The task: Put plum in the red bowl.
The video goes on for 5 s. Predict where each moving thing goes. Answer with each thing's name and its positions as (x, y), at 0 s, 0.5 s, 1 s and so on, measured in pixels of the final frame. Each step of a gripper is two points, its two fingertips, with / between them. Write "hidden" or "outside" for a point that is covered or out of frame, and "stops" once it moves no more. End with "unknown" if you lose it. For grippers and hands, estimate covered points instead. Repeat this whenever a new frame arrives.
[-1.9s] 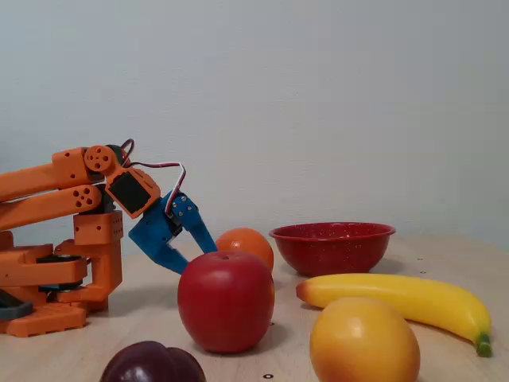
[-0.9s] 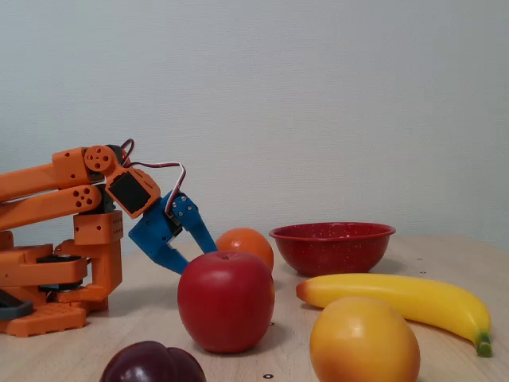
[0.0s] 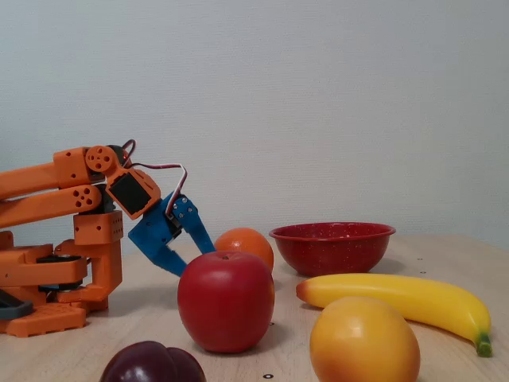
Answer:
gripper: (211, 302)/(211, 302) (206, 279)/(206, 279) (222, 235)/(222, 235) (231, 199)/(231, 199) (235, 188)/(235, 188) (229, 185)/(229, 184) (191, 235)/(191, 235) (127, 268)/(167, 261) (54, 298)/(179, 289) (41, 347)/(184, 339) (37, 365)/(185, 357)

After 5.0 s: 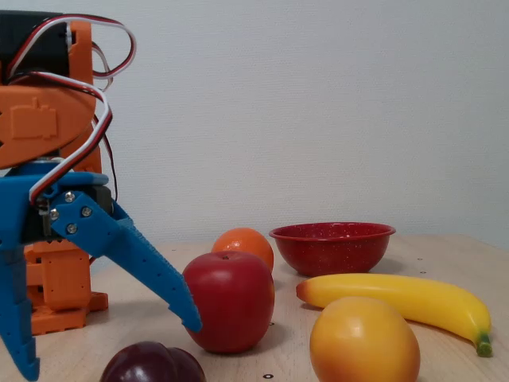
dark purple plum: (153, 380) (153, 380) (153, 380) (153, 380) (153, 380) (164, 380) (165, 380) (162, 380) stops
gripper: (37, 365)/(185, 357) (67, 367)/(218, 358) outside/(226, 378) outside outside outside outside outside outside outside outside

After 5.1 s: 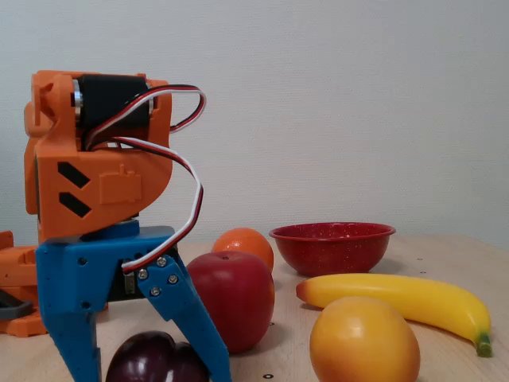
dark purple plum: (158, 380) (156, 325) (215, 256) (289, 184) (301, 167) (313, 151) (318, 147) (328, 186) (332, 218) (354, 240) (334, 247)
gripper: outside (106, 350)/(207, 343) (164, 275)/(257, 265) (260, 217)/(331, 204) (302, 186)/(353, 171) (307, 172)/(347, 154) (310, 167)/(341, 144) (320, 209)/(350, 190) (320, 241)/(351, 225) (321, 235)/(357, 213) (324, 236)/(345, 223)

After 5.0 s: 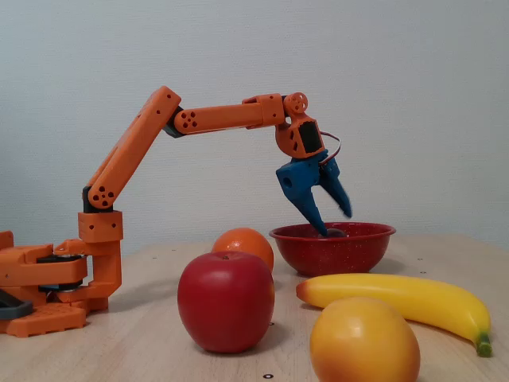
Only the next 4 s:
dark purple plum: (334, 247) (321, 248) (314, 247) (317, 248) (310, 247) (314, 248) stops
gripper: (324, 236)/(345, 223) (324, 234)/(324, 234) (319, 192)/(319, 192) (290, 185)/(290, 185) (252, 187)/(252, 187) (202, 214)/(202, 214) (185, 267)/(185, 267) (207, 302)/(207, 302) (215, 311)/(215, 311)

